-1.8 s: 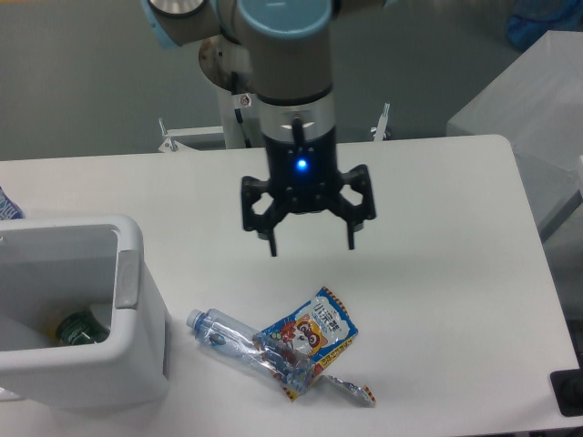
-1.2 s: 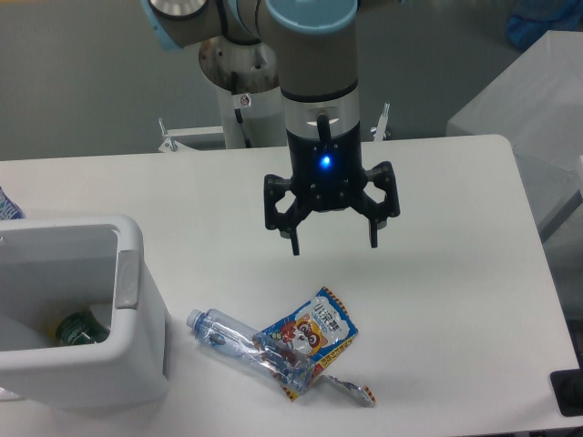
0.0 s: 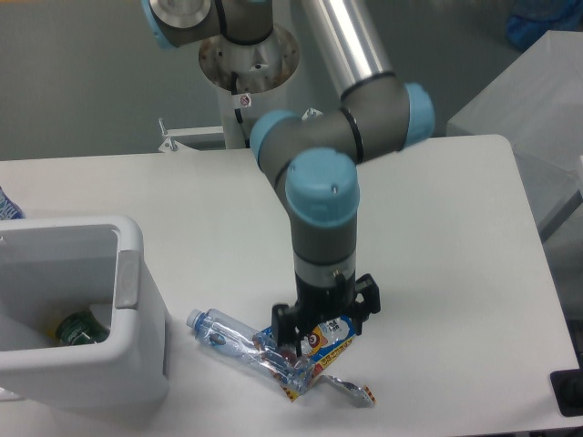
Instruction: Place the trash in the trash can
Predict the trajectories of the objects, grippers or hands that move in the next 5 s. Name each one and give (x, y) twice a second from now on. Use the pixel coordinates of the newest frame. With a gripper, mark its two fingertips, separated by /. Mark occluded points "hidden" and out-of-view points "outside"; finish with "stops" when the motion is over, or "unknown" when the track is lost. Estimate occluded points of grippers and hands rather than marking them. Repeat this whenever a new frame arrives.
clear plastic bottle: (251, 350) (251, 350) (251, 350) (251, 350) (251, 350) (251, 346) (257, 341) (261, 341) (281, 347) (309, 353) (287, 335)
gripper: (355, 332)/(299, 351) (342, 354)/(298, 386) (325, 364)/(285, 401) (314, 360)/(275, 396) (314, 357)/(275, 392) (308, 363)/(276, 391) (308, 366)/(280, 391) (309, 371)/(282, 393) (317, 378)/(285, 400) (376, 395)/(332, 420) (368, 363)/(309, 383)

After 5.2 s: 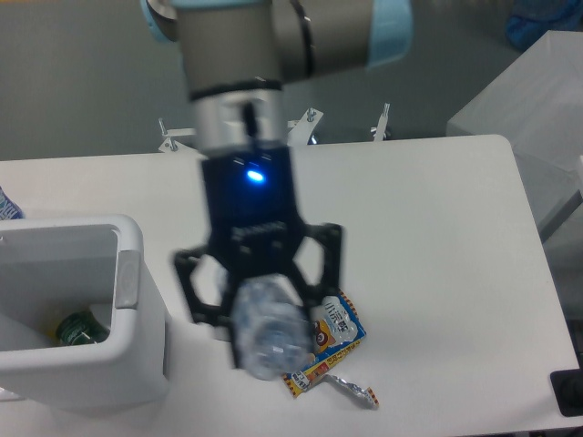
clear plastic bottle: (258, 319) (168, 307) (78, 296) (50, 319) (91, 322) stops
gripper: (316, 345)/(249, 360) (129, 323)/(51, 326) (11, 348)/outside (1, 349)/outside (84, 329)/outside (282, 315)/(206, 329) (328, 308)/(266, 318) (337, 300)/(281, 302) (350, 329)/(299, 346) (380, 358)/(341, 395) (384, 381)/(348, 420)

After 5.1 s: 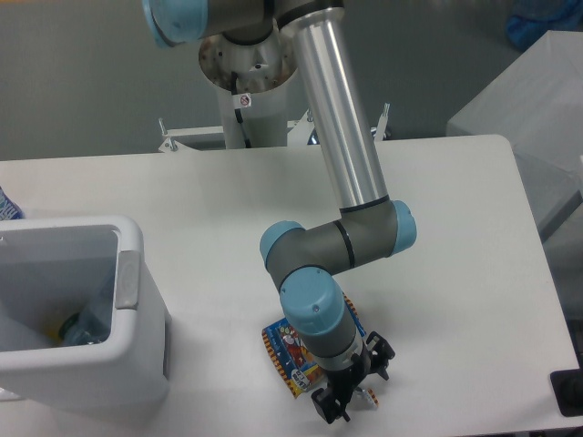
colorful snack wrapper: (315, 341) (315, 341) (315, 341) (316, 341) (315, 349) (308, 372) (282, 386) (235, 310) (144, 274) (39, 235) (49, 236)
gripper: (384, 381)/(348, 420) (384, 381)/(353, 415) (379, 389)/(360, 410) (369, 398)/(361, 407) (365, 404)/(365, 405) (363, 412)/(361, 413) (304, 384)/(302, 385) (214, 310)/(212, 310) (90, 237)/(88, 236) outside outside

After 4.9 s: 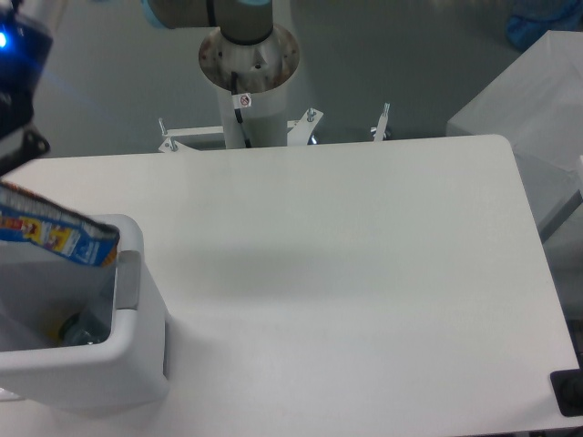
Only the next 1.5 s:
colorful snack wrapper: (47, 229) (62, 297) (63, 315) (56, 329)
gripper: outside outside (54, 299)/(14, 297) (150, 292)/(63, 294)

